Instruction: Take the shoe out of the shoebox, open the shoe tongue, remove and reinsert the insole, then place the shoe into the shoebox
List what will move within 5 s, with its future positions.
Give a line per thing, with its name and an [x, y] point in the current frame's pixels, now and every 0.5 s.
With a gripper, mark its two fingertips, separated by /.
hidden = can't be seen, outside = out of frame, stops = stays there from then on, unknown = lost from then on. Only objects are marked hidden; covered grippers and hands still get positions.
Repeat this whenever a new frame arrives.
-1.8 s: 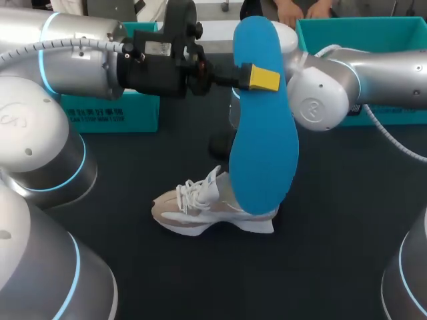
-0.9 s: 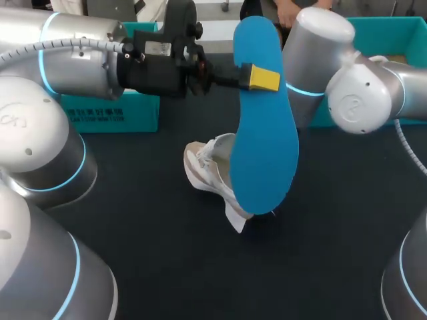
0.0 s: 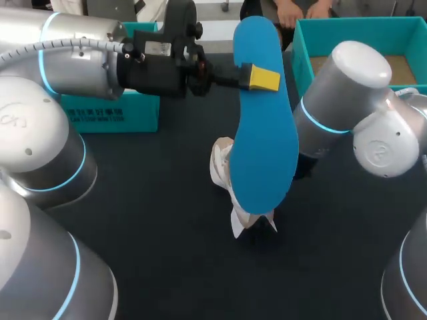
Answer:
black and blue insole: [263, 120] [263, 120] [263, 120] [263, 120] [263, 120] [263, 120] [263, 120] [262, 121] [261, 122] [240, 107] [231, 96]
robot's left gripper: [278, 86]/[279, 85] [278, 86]/[278, 85] [278, 86]/[278, 85] [278, 86]/[278, 85] [278, 86]/[278, 85] [278, 86]/[278, 85] [278, 86]/[278, 85] [278, 86]/[278, 85] [280, 98]/[281, 98] [253, 98]/[254, 100] [242, 92]/[242, 95]
robot's right gripper: [262, 201]/[263, 201] [263, 206]/[265, 206] [256, 207]/[267, 209] [259, 196]/[288, 203] [256, 171]/[284, 181] [281, 141]/[294, 160] [298, 108]/[302, 133] [299, 99]/[304, 124] stops

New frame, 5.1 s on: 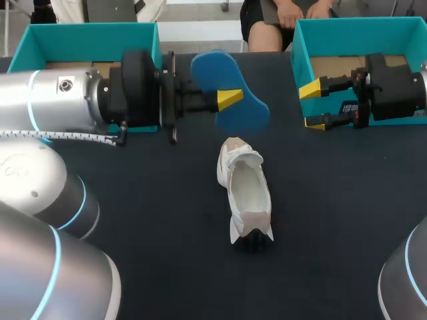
black and blue insole: [230, 94] [204, 83] [206, 82] [209, 82] [222, 107] [238, 134] [248, 132] [256, 127] [260, 124] [262, 127] [261, 130]
robot's left gripper: [242, 92]/[242, 95] [212, 84]/[212, 87] [206, 97]/[206, 100] [206, 100]/[206, 102] [220, 137]/[220, 138] [245, 157]/[244, 158] [255, 152]/[255, 153] [272, 146]/[272, 147] [275, 144]/[275, 145] [258, 141]/[256, 157] [234, 131]/[227, 156]
robot's right gripper: [299, 100]/[304, 124] [299, 100]/[304, 124] [299, 100]/[304, 124] [299, 100]/[304, 124] [299, 100]/[304, 124] [284, 98]/[288, 125] [266, 97]/[270, 124] [256, 103]/[259, 118] [257, 111]/[257, 113] [259, 115]/[259, 116] [258, 118]/[258, 120]

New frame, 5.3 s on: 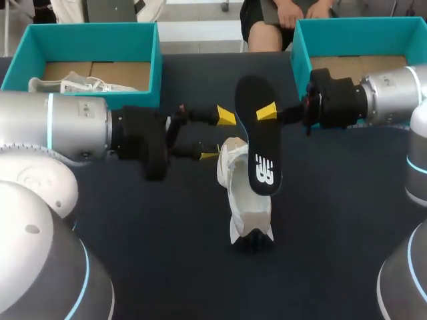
robot's left gripper: [233, 124]/[219, 151] [234, 118]/[217, 148] [251, 104]/[224, 138] [268, 102]/[230, 125] [273, 99]/[229, 110] [272, 79]/[226, 83] [273, 63]/[226, 70] [281, 61]/[233, 72] [263, 73]/[218, 90] [238, 77]/[200, 101] [229, 80]/[201, 111]

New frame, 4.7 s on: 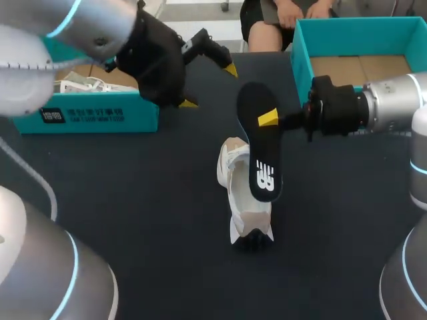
black and blue insole: [261, 139] [259, 140] [258, 140] [252, 140] [245, 140] [245, 141] [246, 145] [232, 144] [225, 145] [213, 159] [210, 175]
robot's left gripper: [233, 76]/[199, 104] [227, 94]/[204, 125] [218, 96]/[208, 126] [225, 102]/[224, 131] [244, 107]/[245, 130] [251, 111]/[251, 122] [252, 118]/[252, 121] [239, 120]/[239, 123] [235, 124]/[235, 127] [230, 144]/[231, 148] [227, 163]/[227, 166]
robot's right gripper: [258, 127]/[258, 128] [256, 128]/[256, 129] [255, 128]/[255, 129] [250, 127]/[250, 128] [242, 128]/[242, 129] [242, 129]/[242, 130] [246, 128]/[246, 134] [271, 116]/[276, 130] [280, 118]/[284, 112] [284, 134]/[288, 110] [280, 167]/[278, 138]

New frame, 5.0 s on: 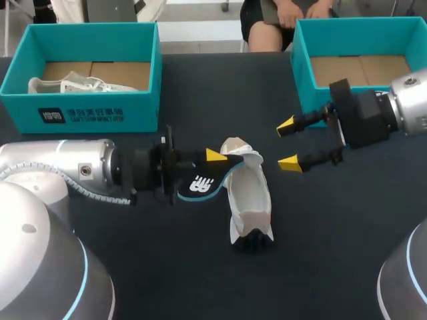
black and blue insole: [210, 175] [211, 174] [208, 187] [209, 204] [221, 213] [230, 215] [237, 215] [245, 215] [248, 212] [250, 207] [251, 205]
robot's left gripper: [227, 163]/[227, 166] [228, 163]/[228, 166] [227, 172]/[227, 176] [224, 196]/[224, 199] [237, 203]/[236, 206] [242, 205]/[242, 207] [242, 206]/[242, 209] [255, 202]/[255, 205] [259, 204]/[259, 207] [257, 201]/[257, 203] [258, 198]/[258, 200]
robot's right gripper: [280, 167]/[278, 138] [278, 168]/[276, 138] [277, 176]/[276, 143] [270, 198]/[268, 162] [264, 196]/[262, 160] [279, 214]/[276, 176] [285, 210]/[280, 174] stops

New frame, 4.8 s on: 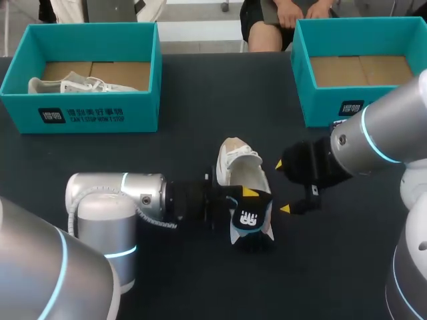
black and blue insole: [251, 205] [251, 205] [251, 205] [252, 202] [251, 197] [250, 194] [251, 193] [250, 189] [249, 187] stops
robot's left gripper: [257, 199]/[257, 201] [260, 193]/[259, 200] [260, 189]/[260, 202] [256, 190]/[256, 205] [250, 203]/[250, 206] [250, 200]/[250, 203] [252, 190]/[252, 206] [250, 199]/[250, 203] [248, 199]/[248, 201] [250, 189]/[251, 206] [251, 202]/[251, 204]

